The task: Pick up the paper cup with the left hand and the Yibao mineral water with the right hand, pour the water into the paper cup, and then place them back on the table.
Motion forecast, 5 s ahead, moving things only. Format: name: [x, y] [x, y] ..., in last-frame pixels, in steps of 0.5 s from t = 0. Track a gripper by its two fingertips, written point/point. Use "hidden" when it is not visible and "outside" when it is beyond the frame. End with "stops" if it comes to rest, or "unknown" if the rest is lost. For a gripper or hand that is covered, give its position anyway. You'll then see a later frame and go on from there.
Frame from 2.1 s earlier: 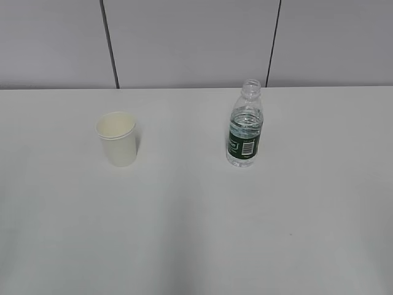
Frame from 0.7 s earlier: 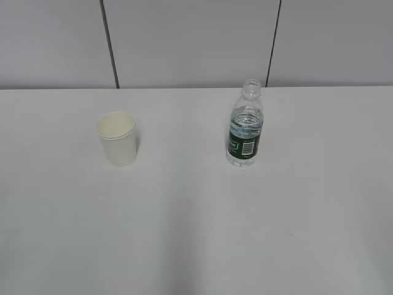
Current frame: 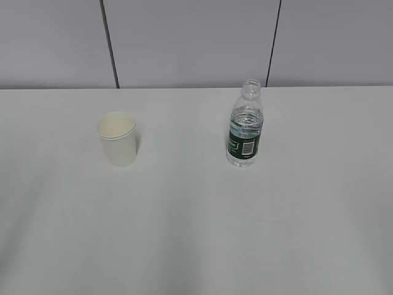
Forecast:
robot's left gripper: outside outside outside outside [20, 113]/[51, 117] [42, 131]/[71, 136] [48, 136]/[76, 144] [59, 139]/[86, 147] [78, 168]/[107, 177] [92, 150]/[120, 158] [103, 143]/[129, 150]
robot's right gripper: outside outside outside [379, 102]/outside [355, 98]/[390, 92] [346, 106]/[379, 100] [347, 100]/[381, 94] [335, 119]/[367, 113] [307, 129]/[335, 121] stops

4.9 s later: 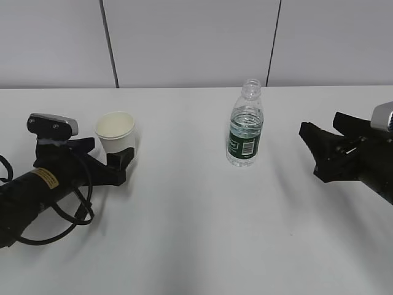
robot's left gripper: [101, 146]/[127, 153] [109, 140]/[134, 147] [111, 140]/[135, 146] [112, 140]/[132, 145] stops
robot's right gripper: [306, 129]/[334, 121] [306, 129]/[335, 121] [306, 129]/[335, 121] [306, 129]/[334, 122] [294, 145]/[327, 136] [272, 142]/[302, 133] [252, 143]/[278, 133] [242, 140]/[266, 132] [235, 133]/[258, 124] [229, 132]/[251, 123] [232, 131]/[250, 123]

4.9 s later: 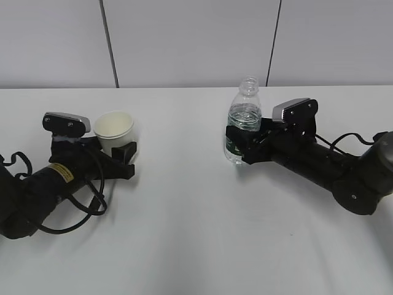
white paper cup: [116, 139] [122, 140] [133, 146] [148, 145] [174, 143] [199, 140] [202, 141] [203, 140] [204, 139] [204, 140] [205, 142]
clear water bottle with green label: [243, 123] [244, 123] [246, 121] [250, 119] [251, 110] [255, 105] [257, 105] [256, 104] [254, 102] [253, 101] [253, 99]
robot's left gripper: [113, 142]/[132, 147] [116, 143]/[135, 149] [129, 148]/[146, 155] [145, 148]/[161, 157] [173, 144]/[188, 154] [197, 142]/[212, 154] [199, 143]/[214, 155] [201, 138]/[216, 150] [200, 140]/[215, 152] [201, 142]/[216, 154] [201, 144]/[216, 156]
robot's right gripper: [232, 131]/[250, 123] [233, 130]/[251, 122] [235, 130]/[254, 120] [239, 128]/[258, 116] [242, 118]/[260, 101] [245, 116]/[261, 96] [246, 117]/[260, 94] [249, 110]/[262, 85] [245, 113]/[255, 87] [247, 112]/[255, 85] [248, 111]/[257, 84]

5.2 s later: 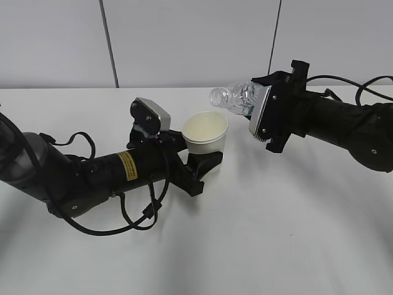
robot's right gripper: [250, 110]/[258, 83] [251, 109]/[258, 82] [253, 109]/[258, 82] [253, 108]/[257, 81] [253, 106]/[256, 79] [253, 102]/[255, 75] [254, 102]/[256, 75] stops

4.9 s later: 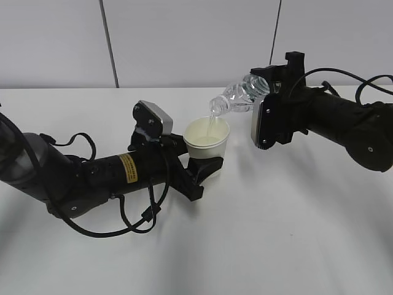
white paper cup: [206, 149] [205, 147] [203, 143] [195, 134] [186, 129] [161, 123] [137, 116] [136, 120] [135, 125] [134, 128] [134, 129]
clear water bottle with green label: [252, 92] [252, 92] [255, 89] [254, 84] [254, 88] [252, 96] [250, 104] [250, 105] stops
robot's left gripper: [203, 148]/[217, 162] [202, 147]/[216, 160] [199, 144]/[214, 156] [191, 137]/[207, 147] [182, 132]/[199, 140] [157, 123]/[174, 129] [135, 120]/[152, 125] [131, 126]/[148, 131] [130, 130]/[148, 135] stops
robot's right gripper: [255, 100]/[258, 73] [252, 101]/[258, 73] [248, 100]/[262, 74] [245, 96]/[265, 78] [245, 101]/[267, 88] [245, 104]/[266, 92] [239, 114]/[259, 105] [237, 117]/[258, 108] stops

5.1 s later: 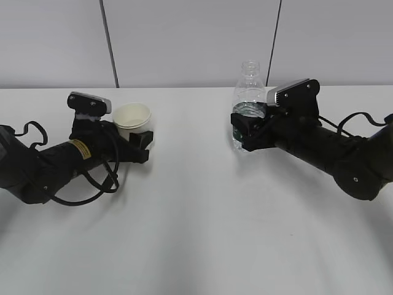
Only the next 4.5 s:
clear water bottle with green label: [249, 108] [249, 108] [250, 114] [251, 119] [251, 119] [251, 119] [250, 120] stops
robot's right gripper: [237, 117]/[258, 108] [237, 117]/[258, 108] [237, 121]/[257, 112] [239, 125]/[259, 119] [237, 126]/[261, 119] [237, 127]/[261, 120] [236, 127]/[260, 120] [233, 129]/[259, 121] [233, 118]/[259, 110] [235, 99]/[262, 91]

